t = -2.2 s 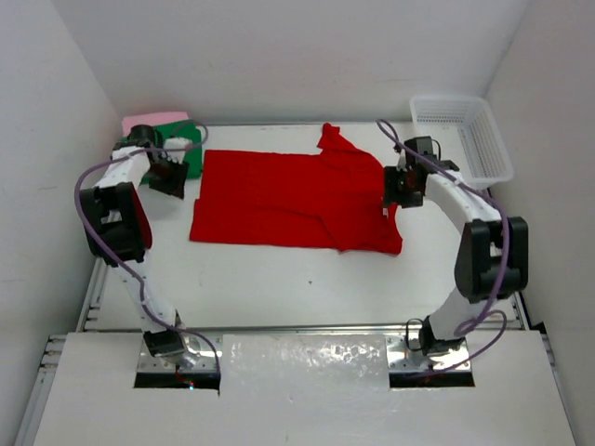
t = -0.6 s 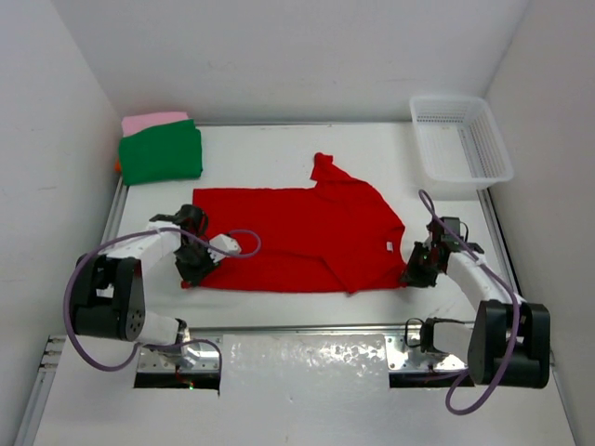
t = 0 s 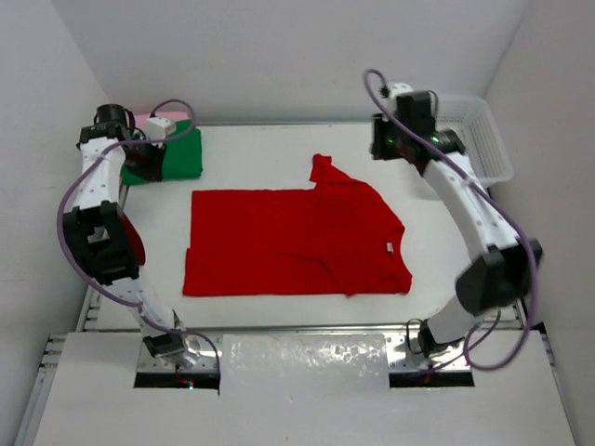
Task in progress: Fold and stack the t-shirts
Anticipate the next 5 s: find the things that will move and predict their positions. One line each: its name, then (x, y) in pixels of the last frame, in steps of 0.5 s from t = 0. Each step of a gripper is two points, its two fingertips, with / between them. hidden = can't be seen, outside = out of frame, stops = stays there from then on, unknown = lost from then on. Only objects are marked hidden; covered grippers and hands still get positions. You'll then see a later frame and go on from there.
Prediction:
red t-shirt: (300, 240) (300, 240) (300, 240) (300, 240) (300, 240) (299, 241) (298, 253) (297, 253) (296, 250) (295, 245) (298, 251)
robot's left gripper: (159, 177)/(162, 178) (108, 85)/(137, 94) (171, 196)/(188, 195) (186, 190)/(200, 189) (192, 194)/(201, 194) (199, 199)/(199, 199) (187, 212)/(187, 212) (191, 246)/(191, 246) (188, 233)/(188, 233) (190, 183)/(190, 183) (189, 219)/(189, 219)
robot's right gripper: (374, 148)/(383, 147) (319, 151)/(335, 145) (309, 179)/(319, 173) (316, 175)/(321, 173) (319, 176)/(319, 176) (346, 182)/(346, 182) (379, 217)/(379, 217) (390, 242)/(390, 242) (390, 242)/(390, 242) (385, 173)/(385, 173) (388, 223)/(388, 223)

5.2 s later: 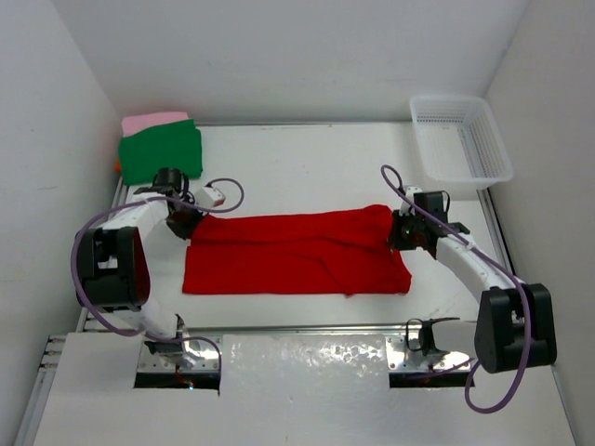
robot's left gripper: (189, 235)/(189, 235) (182, 245)/(184, 249) (185, 233)/(189, 240) (196, 243)/(196, 245) (196, 213)/(196, 213) (196, 202)/(196, 202) (193, 249)/(193, 249) (182, 236)/(188, 250) (328, 189)/(333, 205) (333, 200)/(339, 214) (203, 204)/(218, 211)
robot's right gripper: (387, 242)/(387, 242) (388, 247)/(388, 247) (389, 249)/(389, 249) (389, 249)/(389, 249) (393, 218)/(393, 218) (389, 189)/(389, 189) (387, 242)/(387, 242) (387, 250)/(387, 250) (382, 262)/(386, 262) (395, 234)/(408, 237) (363, 226)/(376, 225)

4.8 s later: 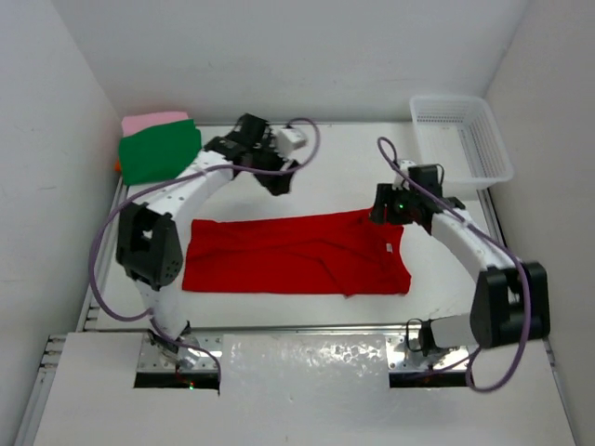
robot's left gripper: (275, 177)/(286, 190) (190, 227)/(205, 233) (187, 220)/(203, 227) (185, 221)/(201, 228) (211, 208)/(222, 215) (342, 226)/(351, 236) (338, 245)/(347, 253) (343, 252)/(343, 252) (339, 249)/(339, 249) (330, 260)/(330, 260) (321, 249)/(328, 260)
robot's right gripper: (371, 217)/(386, 217) (367, 231)/(370, 230) (361, 240)/(361, 240) (344, 261)/(344, 261) (347, 250)/(351, 249) (383, 259)/(389, 261) (378, 270)/(384, 274) (381, 271)/(381, 271) (385, 270)/(385, 270) (387, 277)/(387, 277) (389, 255)/(398, 257)

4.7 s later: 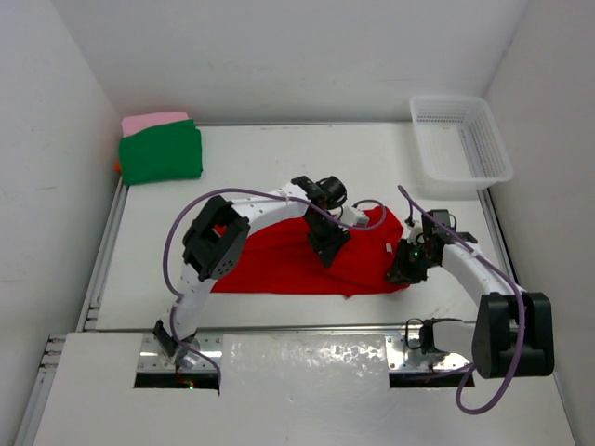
robot's left gripper: (324, 260)/(327, 266) (322, 230)/(330, 245) (205, 221)/(222, 228) (190, 228)/(207, 233) (190, 228)/(207, 233) (194, 217)/(211, 222) (195, 215)/(212, 221) (194, 217)/(211, 222) (194, 217)/(211, 222) (194, 217)/(211, 222) (199, 202)/(216, 208)
robot's right gripper: (386, 280)/(391, 282) (387, 212)/(394, 214) (369, 214)/(377, 215) (376, 220)/(376, 220) (386, 218)/(387, 219) (385, 200)/(394, 200) (313, 252)/(322, 244) (318, 263)/(324, 258) (321, 257)/(321, 257) (319, 277)/(320, 276) (291, 272)/(301, 259)

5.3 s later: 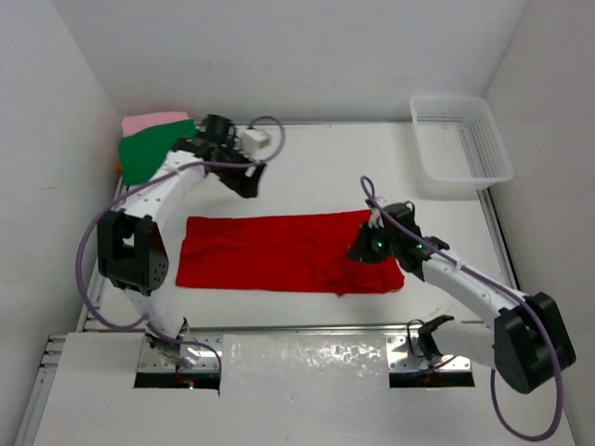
red t-shirt: (295, 252) (295, 252) (295, 252) (295, 252) (295, 252) (295, 251) (295, 251) (294, 246) (290, 229) (289, 223) (291, 219)
robot's left gripper: (243, 183)/(257, 195) (326, 243)/(333, 259) (324, 248)/(332, 263) (322, 249)/(329, 264) (320, 249)/(328, 264) (324, 208)/(333, 226) (164, 215)/(184, 220) (168, 219)/(188, 226) (168, 260)/(185, 271) (170, 216)/(186, 226) (178, 231)/(192, 242)
robot's right gripper: (346, 256)/(347, 256) (361, 283)/(369, 286) (359, 279)/(364, 281) (370, 284)/(370, 284) (370, 289)/(376, 292) (379, 206)/(394, 209) (378, 225)/(389, 227) (372, 214)/(381, 215) (346, 154)/(359, 156) (380, 134)/(383, 134) (373, 199)/(373, 199)

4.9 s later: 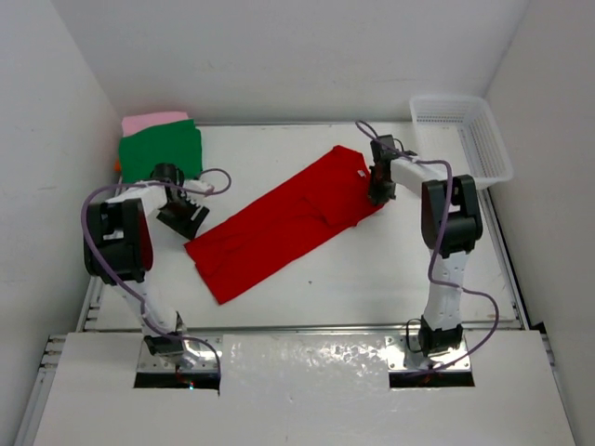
red t-shirt: (289, 223) (296, 207) (302, 203) (303, 202) (303, 202) (303, 202) (309, 213) (317, 228) stops
robot's left gripper: (177, 229)/(191, 239) (212, 247)/(220, 264) (224, 251)/(233, 269) (184, 235)/(199, 250) (191, 194)/(210, 210) (189, 203)/(209, 218) (212, 216)/(228, 233) (271, 277)/(261, 301) (282, 312)/(266, 327) (280, 315)/(270, 325) (304, 302)/(290, 320)
robot's right gripper: (376, 202)/(376, 202) (355, 154)/(355, 154) (345, 122)/(363, 131) (343, 141)/(372, 149) (320, 277)/(341, 284) (301, 276)/(310, 283) (317, 289)/(317, 289) (345, 313)/(345, 313) (351, 313)/(361, 316) (342, 312)/(349, 313) (343, 311)/(349, 313)

